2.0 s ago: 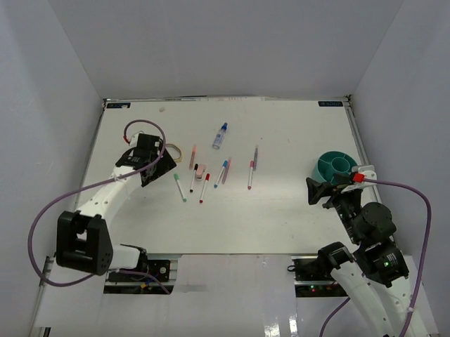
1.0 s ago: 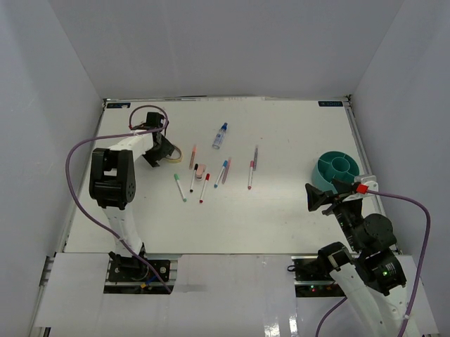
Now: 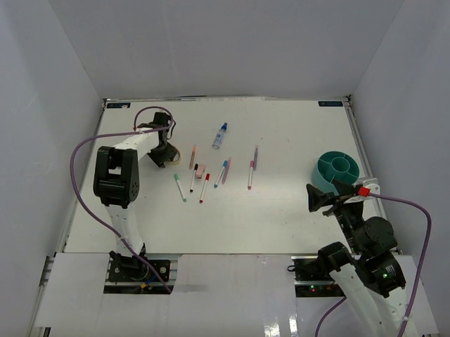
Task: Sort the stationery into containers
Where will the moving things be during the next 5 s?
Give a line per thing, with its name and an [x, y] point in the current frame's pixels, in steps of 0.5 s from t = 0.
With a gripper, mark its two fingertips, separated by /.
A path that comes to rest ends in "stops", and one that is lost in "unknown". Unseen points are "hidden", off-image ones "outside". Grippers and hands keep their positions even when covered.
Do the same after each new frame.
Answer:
beige tape roll: [171, 154] [174, 149] [196, 145] [207, 155] [208, 158] [208, 158] [211, 157] [263, 146] [327, 148] [351, 156] [354, 163]
robot's left gripper: [164, 166]/[171, 160] [166, 161]/[167, 161] [191, 142]/[192, 142] [199, 156]/[200, 156] [201, 155]/[202, 156] [201, 155]/[202, 155] [199, 153]/[207, 158] [188, 153]/[209, 161] [177, 154]/[200, 157] stops
robot's right gripper: [308, 183]/[332, 179] [302, 185]/[325, 178] [268, 178]/[285, 165] [235, 156]/[247, 143] [212, 154]/[225, 145] [211, 154]/[220, 149] [213, 153]/[216, 151] [258, 144]/[262, 143] [338, 135]/[343, 136] [357, 146]/[362, 147] [353, 156]/[358, 157]

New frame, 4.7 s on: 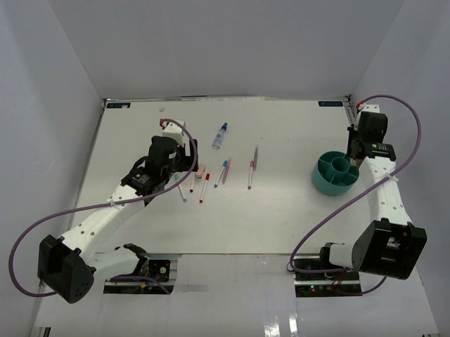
green-capped marker: [180, 187] [180, 187] [180, 187] [180, 187] [180, 187] [180, 187] [180, 188] [181, 187] [214, 161] [224, 156] [226, 157]
robot's left gripper: [173, 153]/[197, 155] [175, 154]/[198, 157] [175, 155]/[198, 158] [177, 157]/[200, 160] [175, 173]/[197, 173] [167, 192]/[185, 187] [172, 195]/[182, 192] [179, 193]/[180, 192] [214, 170]/[215, 171] [221, 164]/[222, 165] [222, 166]/[223, 167]
robot's right gripper: [355, 150]/[361, 150] [353, 157]/[358, 157] [349, 156]/[363, 157] [339, 136]/[366, 140] [309, 138]/[329, 139] [289, 153]/[308, 151] [286, 155]/[307, 152] [283, 158]/[303, 153] [249, 159]/[264, 151] [225, 156]/[237, 150] [221, 154]/[229, 151]

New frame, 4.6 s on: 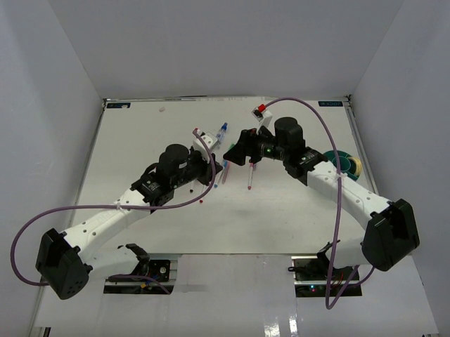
green-capped marker: [224, 157] [227, 157] [232, 155] [291, 143] [334, 147] [337, 152] hidden hidden hidden hidden hidden
orange highlighter: hidden hidden hidden hidden [193, 157] [193, 157] [193, 157] [193, 157] hidden hidden [182, 152]
robot's left gripper: [221, 166]/[222, 167] [222, 165]/[223, 166] [214, 163]/[229, 174] [190, 160]/[211, 164] [177, 162]/[199, 163] [177, 162]/[199, 163] [177, 164]/[199, 165] [178, 175]/[198, 174] [181, 186]/[196, 186] [187, 185]/[193, 185] [190, 186]/[191, 186]
robot's right gripper: [223, 156]/[235, 151] [222, 154]/[228, 152] [227, 150]/[228, 150] [307, 132]/[310, 133] [338, 139]/[341, 140] [338, 145]/[341, 147] [331, 143]/[348, 149] [322, 136]/[344, 141] [307, 144]/[328, 147] [302, 145]/[324, 148] [294, 146]/[315, 145]

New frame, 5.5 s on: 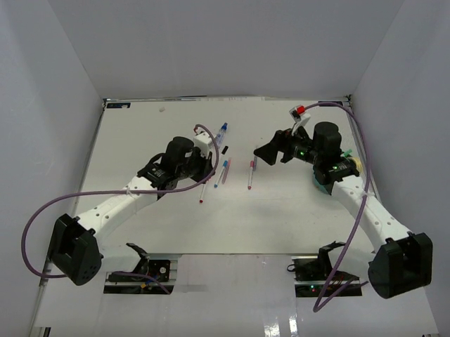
black-capped marker: [217, 159] [228, 164] [240, 157] [269, 147] [321, 141] [336, 151] [337, 153] [337, 154] hidden hidden hidden
red-capped marker: [205, 188] [205, 188] [205, 188] [205, 188] [205, 188] [205, 188] [205, 188] [205, 188] [205, 188] [205, 188] [212, 180]
robot's left gripper: [213, 171]/[215, 172] [225, 170]/[226, 171] [225, 167]/[228, 171] [204, 162]/[223, 172] [181, 167]/[203, 171] [179, 168]/[201, 172] [183, 173]/[205, 174] [194, 189]/[210, 188] [198, 188]/[209, 187] [204, 189]/[206, 189] [209, 184]/[210, 184]
robot's right gripper: [254, 150]/[268, 144] [230, 155]/[240, 151] [230, 154]/[232, 154] [272, 135]/[274, 135] [336, 139]/[339, 140] [337, 146]/[342, 148] [332, 137]/[352, 144] [315, 138]/[337, 143] [310, 140]/[332, 144] [309, 140]/[331, 144] [285, 147]/[303, 145]

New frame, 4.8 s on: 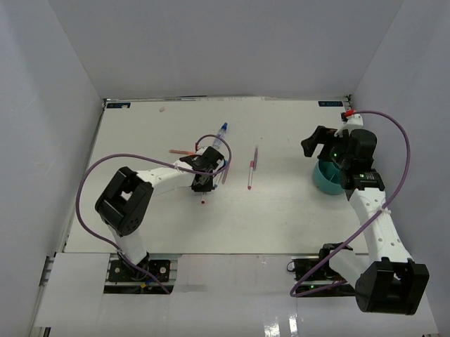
beige tape roll: hidden [354, 166] [354, 166] [354, 166] hidden hidden [354, 165] [348, 159] hidden hidden hidden
green-capped marker: hidden [340, 157] [340, 157] [340, 157] hidden [340, 157] hidden [328, 159] stops
black-capped marker: hidden [337, 154] [337, 154] [337, 154] [337, 154] [337, 154] [336, 154] [327, 158] stops
red-capped marker: [205, 189] [221, 167] [232, 162] [233, 162] [287, 145] [328, 145] [333, 156] [329, 157] stops
robot's left gripper: [203, 190]/[205, 190] [221, 169]/[223, 170] [228, 169]/[229, 170] [228, 167]/[230, 168] [209, 161]/[228, 170] [198, 166]/[219, 172] [195, 168]/[216, 174] [199, 170]/[220, 175] [206, 174]/[220, 176] [211, 176]/[221, 177] [216, 175]/[218, 175]
robot's right gripper: [302, 142]/[324, 144] [259, 155]/[273, 149] [227, 157]/[237, 152] [225, 158]/[226, 157] [264, 136]/[266, 136] [340, 135]/[343, 136] [338, 143]/[347, 147] [333, 133]/[353, 140] [317, 138]/[335, 142] [313, 138]/[331, 141] [310, 138]/[328, 140]

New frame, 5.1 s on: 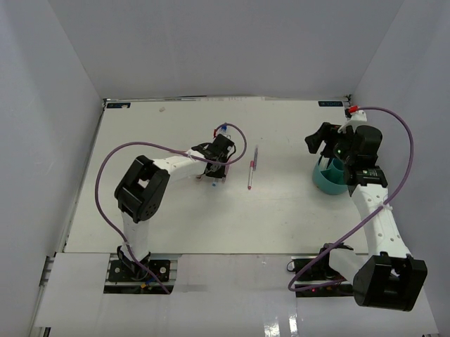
blue-capped marker: [218, 173] [228, 166] [244, 161] [254, 158] [272, 154] [328, 153] [326, 158] [328, 159] [330, 159] hidden hidden
robot's left gripper: [216, 175]/[218, 175] [228, 163]/[230, 164] [241, 168]/[242, 169] [242, 164]/[245, 166] [228, 161]/[247, 173] [220, 172]/[240, 180] [220, 175]/[240, 181] [221, 178]/[241, 183] [230, 175]/[251, 176] [237, 179]/[255, 182] [243, 176]/[250, 177]
robot's right gripper: [306, 138]/[324, 139] [265, 151]/[278, 149] [243, 154]/[253, 152] [242, 154]/[244, 154] [274, 144]/[277, 144] [328, 142]/[332, 142] [328, 151]/[331, 152] [319, 150]/[336, 154] [313, 138]/[332, 142] [303, 144]/[322, 147] [302, 143]/[322, 146]

